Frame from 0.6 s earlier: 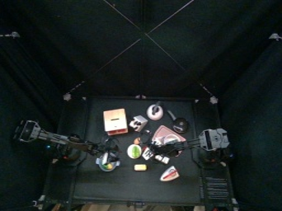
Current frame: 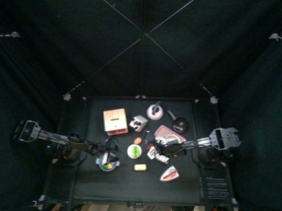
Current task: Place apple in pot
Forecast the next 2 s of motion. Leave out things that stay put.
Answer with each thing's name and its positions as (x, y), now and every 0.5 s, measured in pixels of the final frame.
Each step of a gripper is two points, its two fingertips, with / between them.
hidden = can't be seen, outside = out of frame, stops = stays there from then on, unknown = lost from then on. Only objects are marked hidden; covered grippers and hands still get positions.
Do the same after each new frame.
red apple: (151, 147) (164, 146) (169, 144) (169, 143) (169, 142)
right gripper: (147, 150)/(151, 144) (161, 149)/(164, 142) (166, 147)/(169, 141) (165, 146)/(169, 140) (165, 145)/(169, 139)

